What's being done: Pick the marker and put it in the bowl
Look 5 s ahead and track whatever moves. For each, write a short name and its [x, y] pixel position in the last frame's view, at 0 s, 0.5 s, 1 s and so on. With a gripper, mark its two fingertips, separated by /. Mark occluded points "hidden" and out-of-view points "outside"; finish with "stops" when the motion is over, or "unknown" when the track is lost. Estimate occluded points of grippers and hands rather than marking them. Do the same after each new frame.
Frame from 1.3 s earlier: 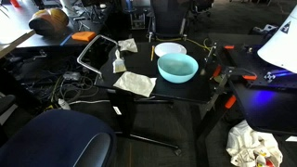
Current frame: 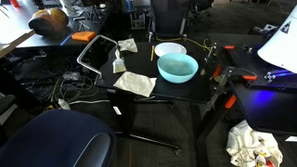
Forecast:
gripper: outside outside [165, 22]/[145, 21] [169, 37]/[150, 35] [166, 44]/[148, 42] [162, 45]/[145, 44] [162, 46]/[146, 45] [160, 49]/[145, 48] [160, 53]/[145, 52] [160, 55]/[145, 54] [154, 55]/[146, 55]

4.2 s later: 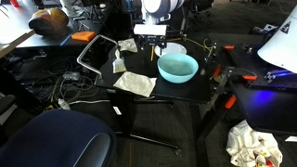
yellow marker: [153, 53] [151, 53] [150, 54] [149, 54] [153, 45] [158, 37] [167, 41] [170, 47] [176, 53] [177, 57] [177, 61]
white plate: [170, 50] [169, 52] [167, 55] [166, 57] stops
gripper: [160, 54]/[145, 53] [159, 55]/[145, 54] [152, 55]/[146, 55] [150, 55]/[148, 55] [152, 47]/[150, 47] [160, 39]/[157, 39] [168, 39]/[166, 39] [170, 45]/[167, 45] [176, 50]/[174, 51] [179, 52]/[176, 53] [184, 51]/[171, 55]

